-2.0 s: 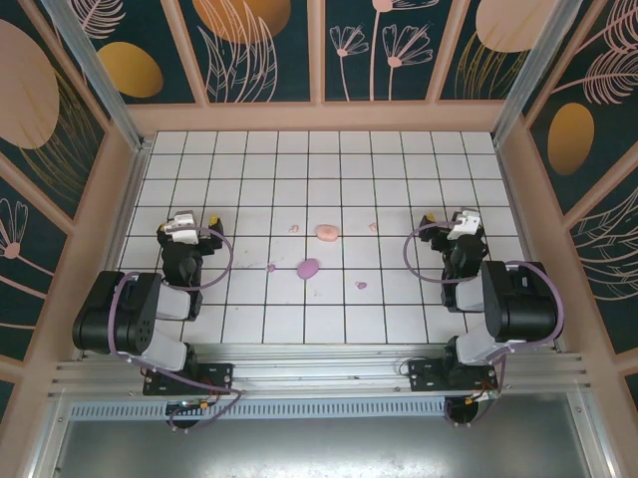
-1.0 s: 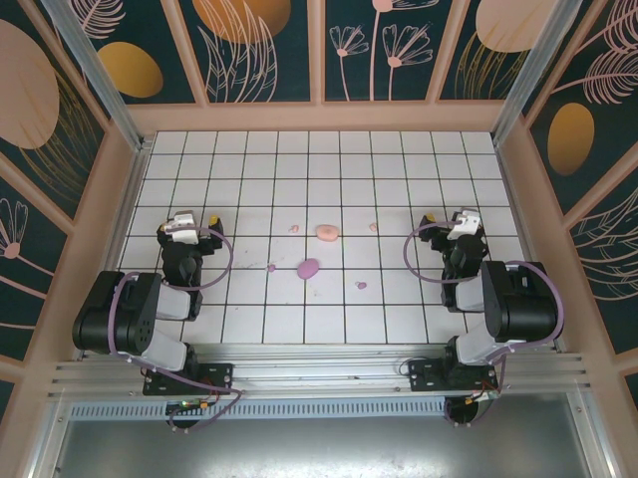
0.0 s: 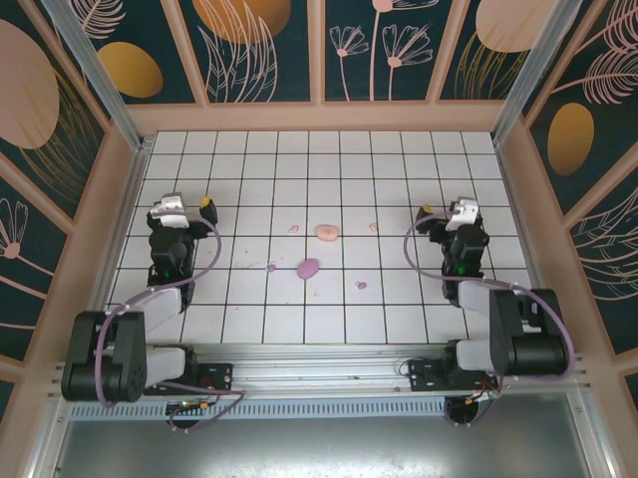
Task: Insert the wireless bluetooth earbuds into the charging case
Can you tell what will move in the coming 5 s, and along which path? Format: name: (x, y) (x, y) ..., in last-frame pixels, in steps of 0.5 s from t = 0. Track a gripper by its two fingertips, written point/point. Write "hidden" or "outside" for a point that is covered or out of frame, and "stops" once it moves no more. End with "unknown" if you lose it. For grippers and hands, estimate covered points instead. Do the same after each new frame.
purple charging case: (308, 268) (308, 268) (308, 268) (308, 268) (312, 269) (315, 268) (317, 268) (320, 266) stops
robot's left gripper: (167, 203)/(203, 199) (240, 208)/(266, 215) (291, 262)/(312, 277) (290, 273)/(311, 287) (303, 274)/(312, 282) (305, 268)/(317, 281) (313, 262)/(333, 273) (308, 271)/(328, 280) (310, 271)/(323, 278) (316, 268)/(327, 287) (319, 268)/(318, 295)
robot's right gripper: (428, 206)/(462, 210) (373, 206)/(404, 207) (348, 246)/(377, 251) (349, 246)/(377, 252) (353, 243)/(379, 252) (345, 245)/(367, 254) (351, 243)/(372, 255) (354, 244)/(374, 257) (353, 245)/(373, 258) (351, 246)/(371, 260) (368, 244)/(387, 259)

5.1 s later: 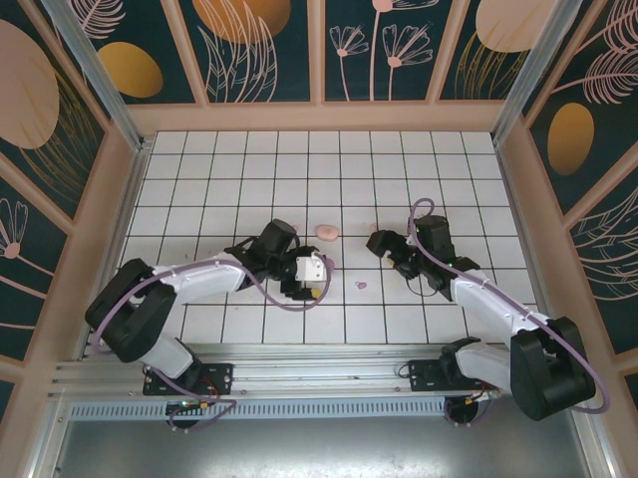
purple charging case: (324, 266) (324, 266) (324, 266) (326, 268) (327, 249) (328, 243) (328, 241) (327, 238) (328, 233) (329, 225) (330, 218)
robot's left gripper: (320, 263)/(319, 291) (322, 253)/(321, 280) (326, 254)/(325, 279) (326, 265)/(325, 280) (327, 244)/(328, 257) (330, 240)/(333, 254) (332, 242)/(335, 256) (328, 231)/(335, 252) (305, 209)/(324, 237) (295, 215)/(312, 238) (318, 218)/(327, 239)
robot's right gripper: (369, 243)/(388, 258) (368, 246)/(387, 260) (366, 245)/(385, 260) (366, 246)/(384, 261) (363, 241)/(379, 257) (341, 235)/(354, 245) (329, 240)/(338, 246) (327, 242)/(330, 245) (333, 226)/(336, 230) (338, 211)/(339, 216) (333, 213)/(334, 218)

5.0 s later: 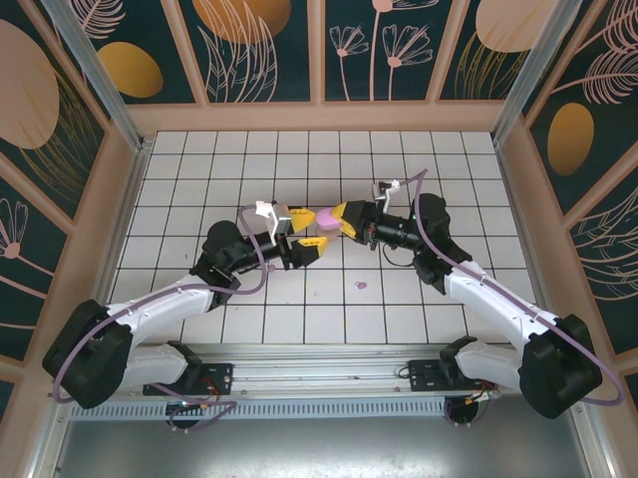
purple charging case: (330, 218) (330, 218) (327, 219) (328, 219) (328, 219) (327, 226) (325, 236) (326, 240) (327, 241) (326, 235) (324, 235)
robot's left gripper: (318, 218)/(327, 238) (323, 216)/(329, 231) (325, 215)/(332, 231) (326, 216)/(332, 231) (327, 220)/(331, 230) (324, 224)/(327, 235) (322, 237)/(325, 247) stops
robot's right gripper: (333, 213)/(334, 217) (333, 213)/(334, 218) (330, 215)/(331, 220) (331, 214)/(332, 219) (334, 212)/(338, 226) (364, 210)/(384, 205) (338, 248)/(360, 228) (329, 251)/(348, 229) (332, 254)/(351, 231) (343, 229)/(364, 213) (345, 227)/(365, 217)

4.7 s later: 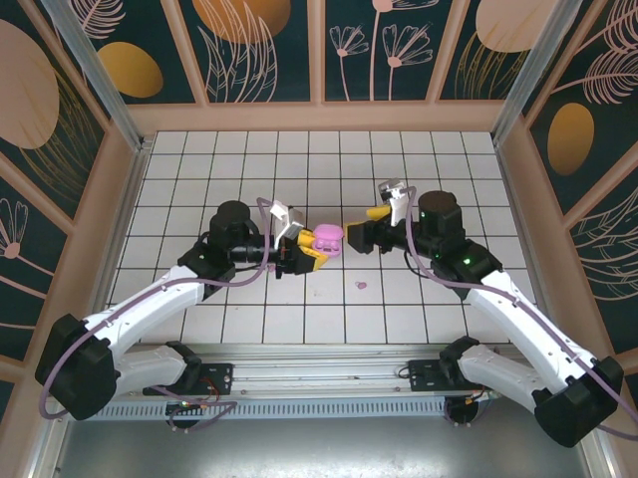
purple charging case: (327, 240) (322, 231) (320, 228) (312, 234) (310, 236) stops
robot's left gripper: (324, 246)/(326, 255) (319, 237)/(323, 246) (317, 233)/(321, 242) (310, 241)/(315, 250) (307, 241)/(312, 249) (307, 242)/(312, 250) stops
robot's right gripper: (346, 226)/(367, 214) (350, 225)/(370, 217) (360, 228)/(379, 229) (367, 277)/(377, 281) (368, 290)/(373, 295) (364, 291)/(369, 296) (359, 284)/(364, 288) (358, 280)/(362, 283) (356, 280)/(362, 283) (359, 274)/(364, 276) (368, 256)/(371, 257)

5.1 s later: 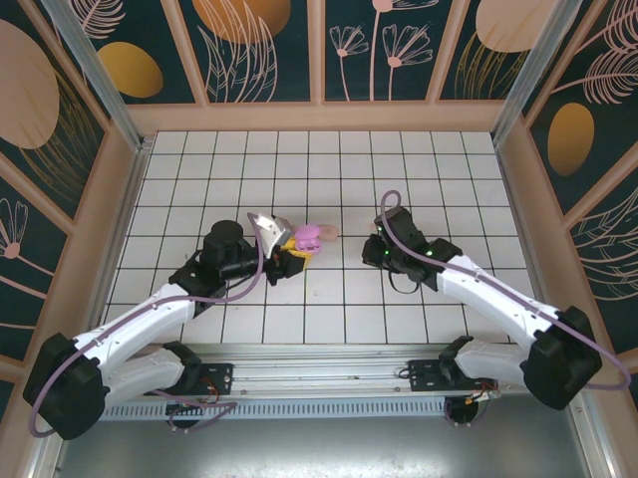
purple charging case: (308, 239) (309, 240) (311, 242) (312, 244) (313, 245) (313, 246) (313, 246) (312, 245) (309, 240) (306, 228) (285, 226)
purple earbud: hidden hidden (322, 251) (321, 251) (320, 251) (319, 251) (319, 251) hidden (316, 245) (312, 233) (292, 232)
robot's left gripper: (304, 245)/(309, 254) (305, 244)/(311, 253) (307, 247)/(312, 256) (309, 249)/(314, 258) (310, 250)/(314, 259) (310, 250)/(314, 260) (310, 251)/(314, 261) (310, 251)/(314, 260) (306, 245)/(311, 254) (304, 232)/(310, 241) (283, 231)/(290, 240)
robot's right gripper: (368, 251)/(371, 251) (356, 235)/(357, 235) (332, 242)/(332, 242) (329, 246)/(329, 245) (326, 248)/(326, 248) (325, 250)/(326, 249) (321, 254)/(328, 247) (319, 254)/(326, 247) (338, 222)/(346, 218) (361, 230)/(366, 232) (302, 247)/(307, 248)

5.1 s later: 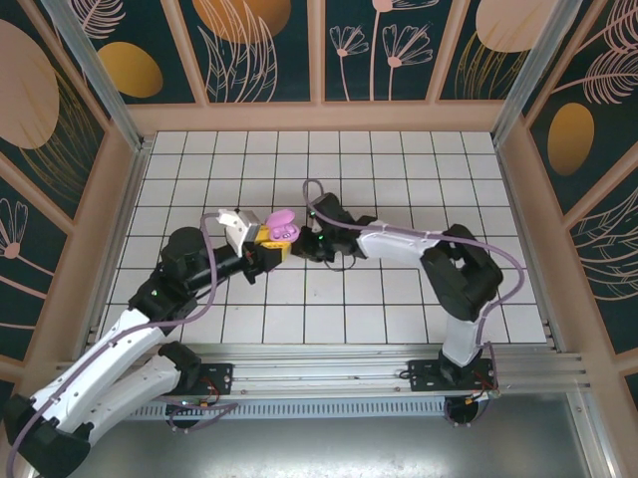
purple charging case: (282, 226) (270, 230) (268, 233) (267, 234) (268, 236) (268, 238) (273, 239) (299, 240) (325, 242) (348, 245) (350, 244)
purple earbud: (289, 232) (277, 235) (275, 238) (274, 239) (275, 241) (276, 243) (281, 244) (306, 246) (331, 248) (354, 251) (355, 251)
purple earbud: hidden hidden hidden hidden hidden hidden hidden hidden hidden (386, 256) (363, 255)
robot's left gripper: (280, 233)/(287, 241) (267, 236)/(275, 245) (266, 239)/(273, 247) (264, 240)/(272, 249) (263, 240)/(271, 249) (263, 242)/(271, 252) (268, 243)/(275, 252) (291, 238)/(297, 246) (317, 244)/(323, 252) (346, 251)/(350, 260) (349, 246)/(355, 255)
robot's right gripper: (295, 251)/(299, 253) (272, 267)/(278, 270) (272, 266)/(279, 270) (267, 265)/(276, 270) (266, 265)/(272, 269) (270, 263)/(273, 265) (334, 241)/(338, 243) (397, 250)/(400, 252) (401, 261)/(403, 263) (397, 254)/(398, 256) (369, 254)/(370, 254)

